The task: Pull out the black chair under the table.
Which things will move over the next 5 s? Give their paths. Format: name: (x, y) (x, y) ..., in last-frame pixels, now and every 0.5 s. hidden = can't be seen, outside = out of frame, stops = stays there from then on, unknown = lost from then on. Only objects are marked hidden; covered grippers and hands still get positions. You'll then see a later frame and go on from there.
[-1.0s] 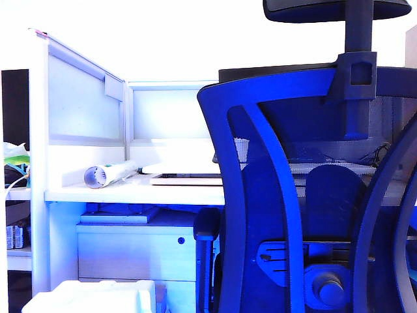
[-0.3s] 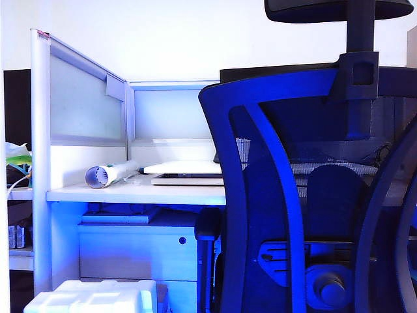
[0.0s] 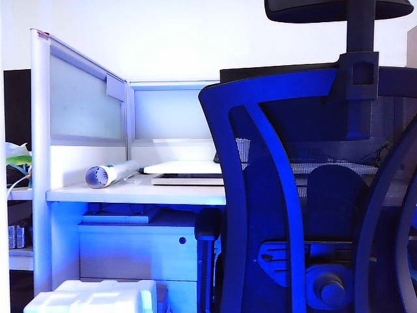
black mesh office chair: (319, 189) (319, 189) (319, 189) (319, 189) (319, 189) (325, 190) (332, 192) (338, 194) (343, 196) (348, 197) (349, 198)

